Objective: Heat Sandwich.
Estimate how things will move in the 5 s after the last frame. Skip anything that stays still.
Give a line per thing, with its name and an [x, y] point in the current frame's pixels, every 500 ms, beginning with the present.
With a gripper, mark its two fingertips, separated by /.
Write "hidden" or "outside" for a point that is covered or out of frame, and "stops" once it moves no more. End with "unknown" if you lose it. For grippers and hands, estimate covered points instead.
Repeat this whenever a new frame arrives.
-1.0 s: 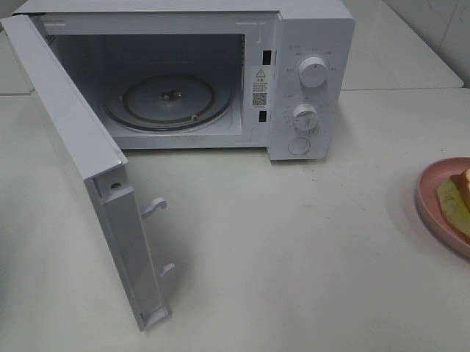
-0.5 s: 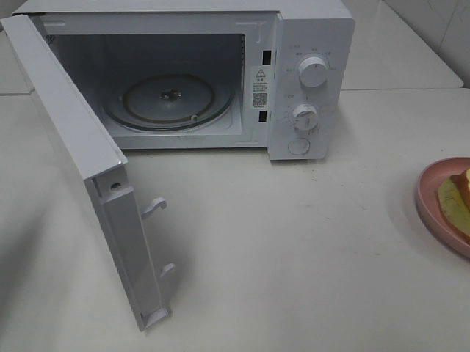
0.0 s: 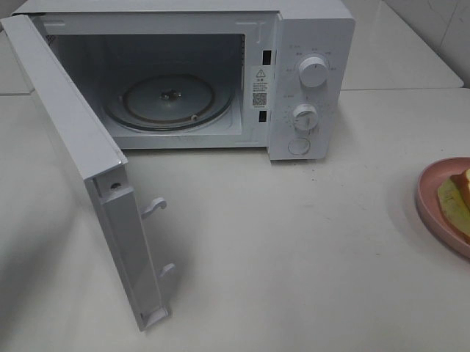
white microwave door: [79, 161] [90, 158] [115, 143] [139, 123] [150, 106] [154, 98] [155, 95] stops
black robot gripper: outside [64, 131]/[78, 179] [99, 117]/[117, 165] [155, 96]/[178, 140] [192, 76]/[221, 109] [223, 73]/[253, 103] [238, 72]/[268, 100] [237, 72]/[267, 98] [223, 83]/[252, 109] [203, 106]/[231, 131] outside

